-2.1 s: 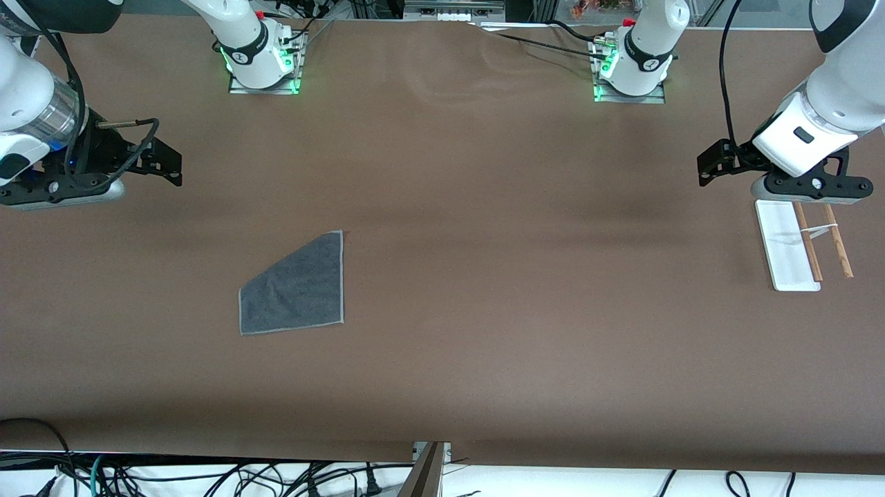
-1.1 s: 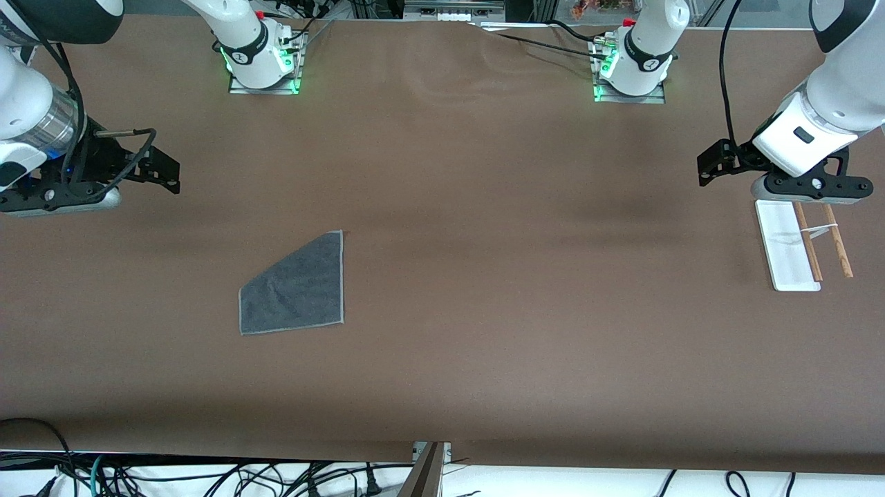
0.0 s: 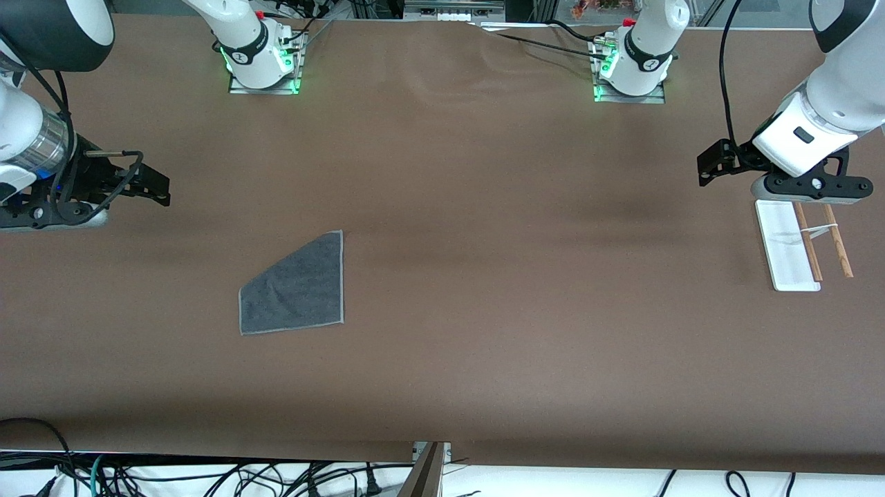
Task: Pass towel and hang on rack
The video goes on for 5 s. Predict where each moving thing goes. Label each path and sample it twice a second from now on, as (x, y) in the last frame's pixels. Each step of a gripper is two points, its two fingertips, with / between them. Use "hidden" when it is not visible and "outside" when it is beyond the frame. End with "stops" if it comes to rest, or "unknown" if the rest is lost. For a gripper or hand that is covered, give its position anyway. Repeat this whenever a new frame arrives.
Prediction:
robot's right gripper: (112, 204)/(166, 202) (125, 208)/(178, 205) (127, 205)/(180, 201) (123, 204)/(177, 199) (131, 203)/(185, 196) (131, 202)/(185, 195) (146, 204)/(197, 197) (245, 221)/(285, 227) (317, 220)/(350, 231) (321, 227)/(353, 238) (308, 235)/(339, 245)

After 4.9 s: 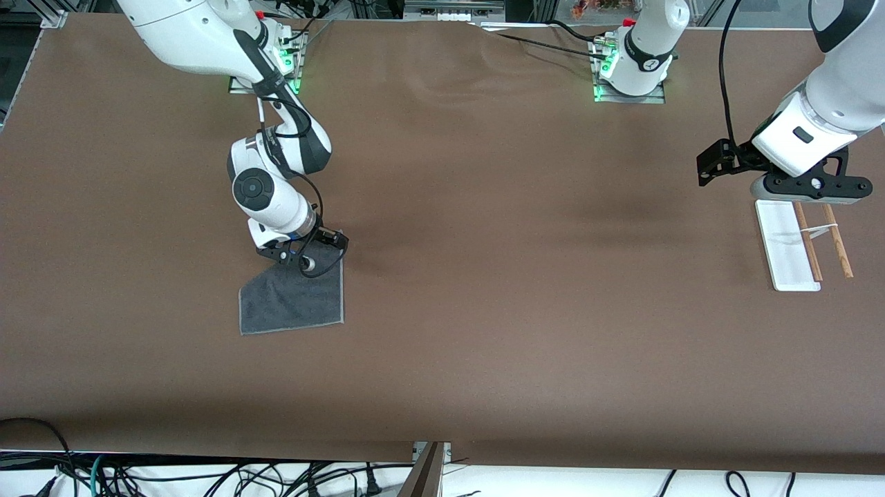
grey towel with pink underside: (297, 289) (297, 289) (296, 290) (297, 290) (317, 279) (375, 248) (456, 203) (522, 161) (542, 159) stops
robot's left gripper: (703, 180)/(757, 183) (703, 180)/(757, 183) (703, 180)/(757, 183) (703, 180)/(757, 183) (703, 180)/(757, 183) (699, 177)/(752, 181) (691, 158)/(740, 172) (664, 155)/(700, 185) (633, 146)/(646, 187) (596, 141)/(601, 185) (576, 134)/(575, 176)
robot's right gripper: (308, 234)/(340, 245) (311, 235)/(340, 245) (318, 237)/(334, 242) (327, 240)/(328, 240) (328, 235)/(328, 236) (389, 209)/(389, 210) (464, 160)/(465, 161) (541, 111)/(541, 112) (565, 113)/(566, 113) stops

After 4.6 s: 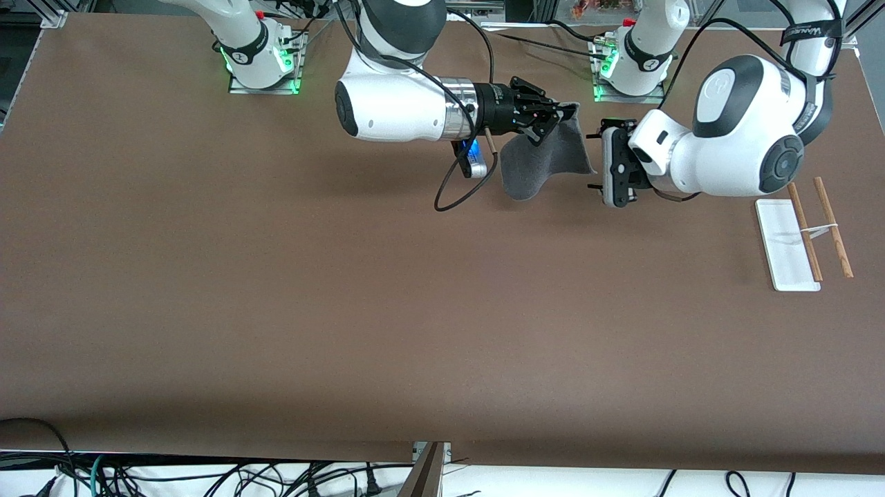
grey towel with pink underside: (545, 156) (542, 161) (539, 167) (557, 191) (632, 218) (708, 222) (776, 222) (818, 224) (809, 228) stops
robot's left gripper: (592, 139)/(594, 183) (573, 139)/(571, 173) (572, 157)/(572, 159) (578, 161)/(578, 161) (656, 189)/(656, 190) (797, 202)/(798, 203) (875, 196)/(875, 197) outside (870, 219)/(881, 234) outside (838, 191)/(871, 225)
robot's right gripper: (572, 110)/(572, 110) (572, 111)/(573, 111) (569, 109)/(574, 118) (529, 130)/(545, 169) (463, 172)/(484, 208) (335, 165)/(371, 182) (179, 175)/(226, 170) (141, 170)/(196, 163) (135, 179)/(190, 171) (124, 180)/(180, 174) (118, 182)/(174, 177)

